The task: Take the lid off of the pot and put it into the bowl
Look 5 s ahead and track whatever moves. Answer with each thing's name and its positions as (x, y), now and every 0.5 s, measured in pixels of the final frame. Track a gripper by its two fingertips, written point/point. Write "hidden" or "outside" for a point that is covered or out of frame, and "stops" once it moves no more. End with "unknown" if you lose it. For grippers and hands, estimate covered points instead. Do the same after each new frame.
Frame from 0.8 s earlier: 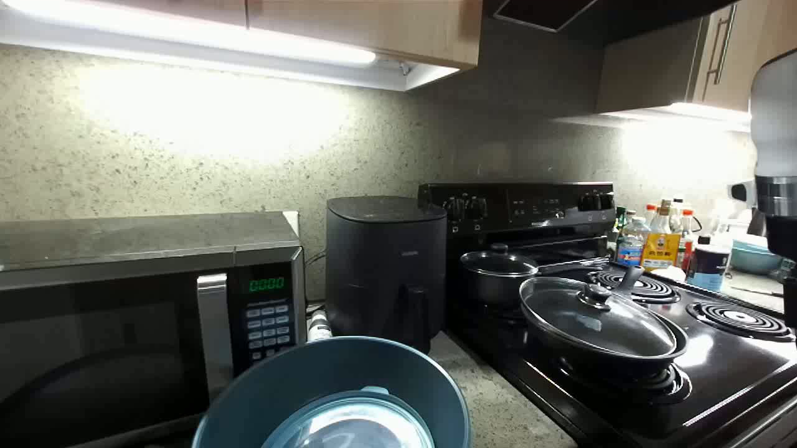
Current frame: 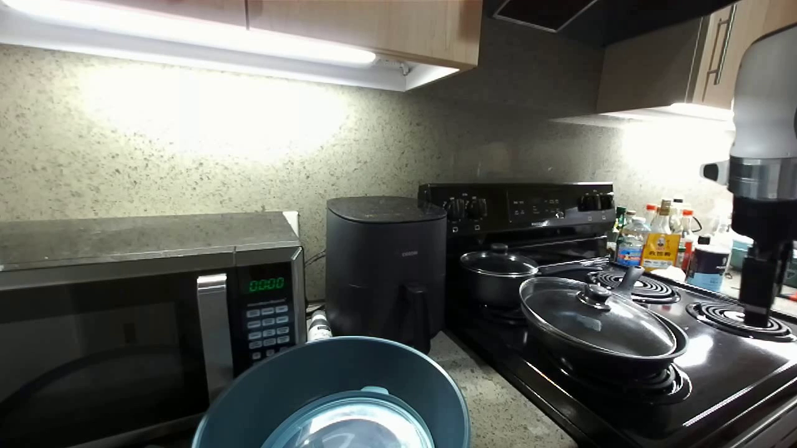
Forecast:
gripper: (772, 293)/(758, 325) (691, 258)/(679, 290) (667, 261)/(640, 279) (632, 261)/(597, 272) (624, 265)/(590, 275) (608, 286)/(574, 296) (627, 293)/(590, 303) (625, 290)/(589, 301) (616, 289)/(581, 298) (611, 295)/(582, 303) (611, 296)/(592, 302)

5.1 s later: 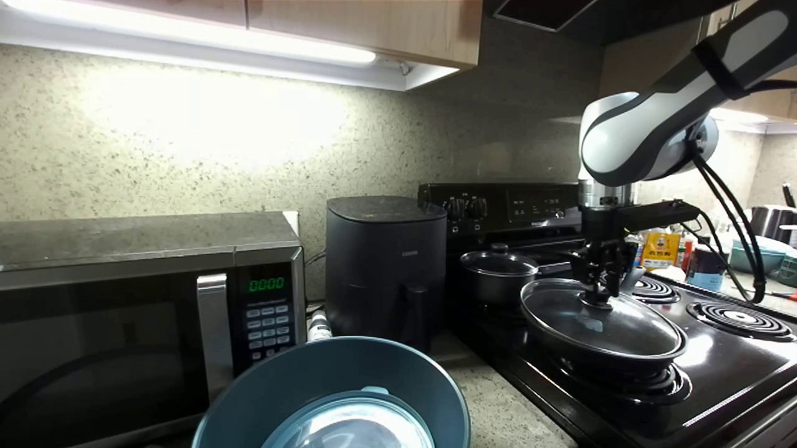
large glass lid: (601, 319) (601, 292) (609, 273) (586, 267) (512, 279) (484, 289) (443, 299) (387, 313) (367, 335) (347, 357) (325, 393)
gripper: (611, 296)/(592, 302) (612, 272)/(594, 278) (632, 224)/(613, 230) (604, 238)/(588, 248) (512, 246)/(502, 265) (493, 243)/(485, 263) (449, 260)/(443, 282) (382, 269)/(381, 294) (363, 295)/(367, 319) (332, 311)/(340, 334) (331, 335)/(339, 358)

